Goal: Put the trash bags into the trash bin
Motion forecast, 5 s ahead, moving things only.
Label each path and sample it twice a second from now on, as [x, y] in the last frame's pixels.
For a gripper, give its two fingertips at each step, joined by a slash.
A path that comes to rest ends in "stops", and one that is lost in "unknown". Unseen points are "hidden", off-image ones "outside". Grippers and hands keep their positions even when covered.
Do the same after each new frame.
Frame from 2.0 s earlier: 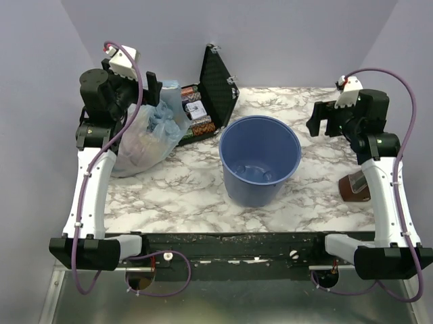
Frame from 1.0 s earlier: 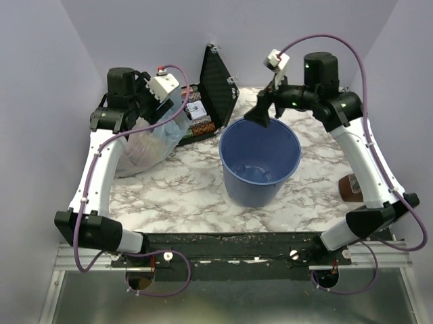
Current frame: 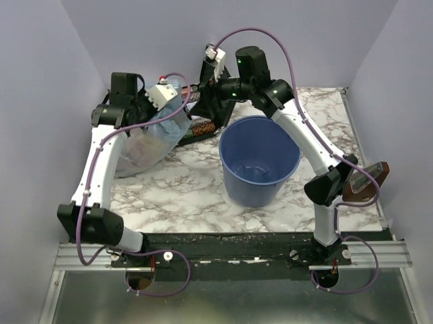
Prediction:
crumpled light blue plastic bag: [164, 120] [164, 120] [164, 121] [163, 125] [162, 128] [163, 131] [164, 132] [163, 119] [164, 115] [189, 84] [223, 88]
blue trash bin: [259, 160] [258, 159] [253, 156] [249, 154] stops
large filled translucent trash bag: [143, 129] [143, 129] [141, 131] [139, 134] [137, 138] [137, 140] [138, 141] [139, 142] [139, 139] [141, 122] [143, 116]
robot's left gripper: [148, 114]/[148, 114] [122, 139]/[122, 139] [115, 134]/[115, 134] [114, 133]/[114, 133] [112, 134]/[112, 134] [114, 137]/[114, 137] [116, 139]/[116, 139] [121, 138]/[121, 138] [119, 115]/[119, 115] [103, 66]/[130, 72] [124, 94]/[156, 113]
robot's right gripper: [188, 113]/[199, 97] [164, 128]/[170, 115] [149, 113]/[156, 104] [142, 125]/[150, 114] [142, 124]/[151, 113] [143, 131]/[151, 120] [149, 129]/[149, 129] [155, 104]/[155, 104] [165, 82]/[165, 82] [209, 52]/[209, 52] [229, 50]/[229, 50]

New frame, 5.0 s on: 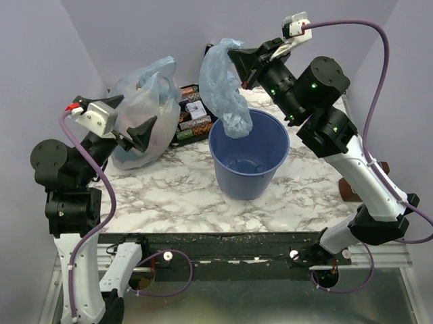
crumpled light blue plastic bag: [223, 88] [208, 73] [227, 69] [244, 66] [241, 70] [228, 79] [217, 111] [215, 124] [213, 121] [215, 111] [253, 71]
robot's left gripper: [126, 94]/[157, 113] [194, 92]/[216, 105] [201, 88]/[224, 99] [228, 95]/[246, 108] [243, 106]/[243, 106] [200, 107]/[200, 107] [196, 127]/[196, 127] [194, 135]/[194, 135] [195, 132]/[195, 132] [194, 130]/[194, 130] [171, 90]/[189, 104]
robot's right gripper: [229, 50]/[229, 50] [220, 33]/[220, 33] [232, 26]/[232, 26] [238, 17]/[238, 17] [243, 20]/[243, 20] [280, 38]/[282, 37] [260, 88]/[288, 58] [249, 129]/[265, 101] [245, 123]/[265, 106] [247, 107]/[247, 107] [276, 38]/[276, 38]

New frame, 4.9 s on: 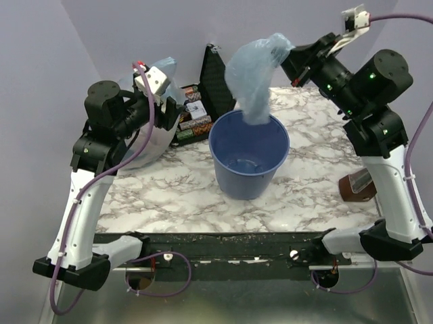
crumpled light blue plastic bag: [254, 73] [251, 58] [254, 37] [247, 44] [234, 62] [230, 103] [184, 126] [168, 146] [193, 158] [206, 160] [207, 163]
blue trash bin: [248, 153] [248, 153] [248, 153] [248, 153] [248, 153] [248, 153] [248, 153] [248, 153] [266, 148] [280, 142] [281, 141]
robot's left gripper: [166, 90]/[185, 105] [235, 106]/[252, 130] [235, 88]/[261, 91] [222, 78]/[227, 79] [184, 75]/[184, 75] [187, 100]/[187, 100] [149, 128]/[149, 128] [131, 152]/[131, 152] [174, 179]/[174, 179] [176, 167]/[176, 167] [179, 138]/[183, 146]
robot's right gripper: [275, 49]/[275, 49] [272, 18]/[272, 18] [271, 8]/[271, 8] [274, 6]/[274, 6] [275, 57]/[275, 57] [281, 124]/[281, 124] [226, 140]/[226, 140] [186, 147]/[186, 147] [219, 152]/[219, 152] [235, 158]/[235, 158] [228, 174]/[228, 174]

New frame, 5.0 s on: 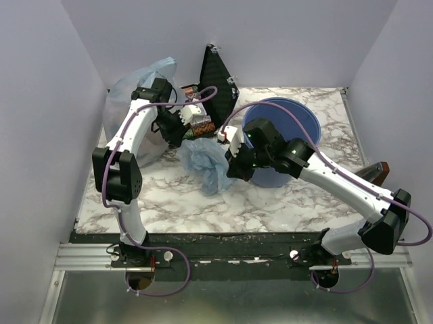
crumpled light blue plastic bag: [206, 162] [213, 171] [215, 168] [211, 163] [212, 156] [214, 133] [217, 127] [233, 67] [229, 28] [213, 96] [220, 114]
blue trash bin: [281, 141] [284, 139] [286, 137] [288, 136] stops
robot's left gripper: [179, 142]/[181, 147] [192, 153]/[203, 164] [219, 186]/[237, 191] [219, 181]/[237, 181] [229, 185]/[229, 185] [188, 159]/[188, 159] [170, 170]/[170, 170] [181, 42]/[181, 42] [195, 70]/[195, 70] [169, 118]/[169, 118] [188, 150]/[188, 150]
robot's right gripper: [227, 174]/[227, 174] [228, 170]/[228, 170] [225, 159]/[225, 159] [224, 155]/[224, 155] [222, 147]/[222, 147] [245, 97]/[245, 97] [259, 89]/[259, 89] [281, 26]/[281, 26] [229, 36]/[229, 36] [265, 84]/[265, 84] [232, 126]/[232, 126]

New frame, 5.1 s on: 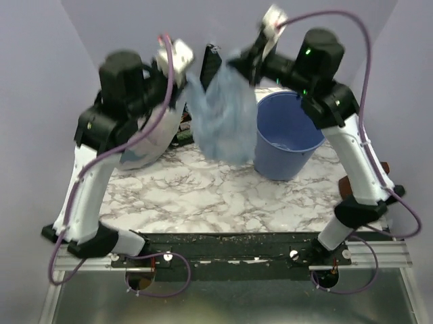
crumpled light blue plastic bag: [223, 111] [200, 88] [218, 159] [213, 168] [213, 52] [216, 38] [219, 146] [220, 87] [209, 126] [214, 181] [231, 85]
robot's left gripper: [189, 81]/[189, 81] [167, 163]/[167, 163] [160, 182]/[160, 182] [155, 153]/[155, 153] [170, 71]/[170, 71] outside [166, 161]/[166, 161] [181, 52]/[181, 52] [139, 176]/[139, 176] [166, 153]/[166, 153] [168, 58]/[168, 58]
robot's right gripper: [226, 59]/[226, 59] [268, 139]/[268, 139] [263, 141]/[263, 141] [253, 147]/[253, 147] [256, 54]/[256, 54] outside [266, 138]/[266, 138] [231, 32]/[231, 32] [287, 152]/[287, 152] [270, 127]/[270, 127] [314, 56]/[314, 56]

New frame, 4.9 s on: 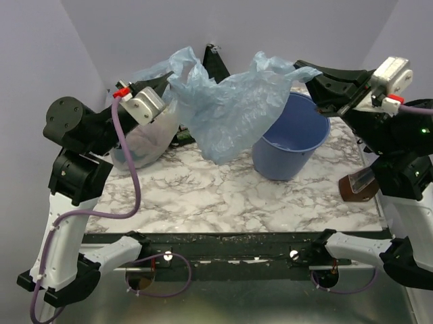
crumpled light blue plastic bag: [233, 105] [223, 3] [218, 108] [219, 146] [230, 131] [272, 106] [297, 91] [305, 96] [308, 105] [320, 89] [332, 66]
blue trash bin: [290, 135] [290, 135] [293, 169] [306, 190] [310, 194] [311, 194] [312, 194] [308, 190] [294, 176] [286, 171] [269, 180]
robot's left gripper: [174, 72]/[174, 72] outside [159, 112]/[159, 112] [169, 109]/[169, 109] [164, 110]/[186, 127] [251, 137]/[264, 167] [316, 186]/[324, 216] [331, 190]/[345, 218] [295, 172]/[305, 195] [284, 154]/[284, 154] [260, 146]/[260, 146]
robot's right gripper: [299, 60]/[299, 60] outside [279, 106]/[279, 106] [264, 119]/[264, 119] [274, 117]/[274, 117] [302, 57]/[302, 57] [338, 34]/[338, 34] [347, 31]/[347, 31] [351, 30]/[351, 30] outside outside

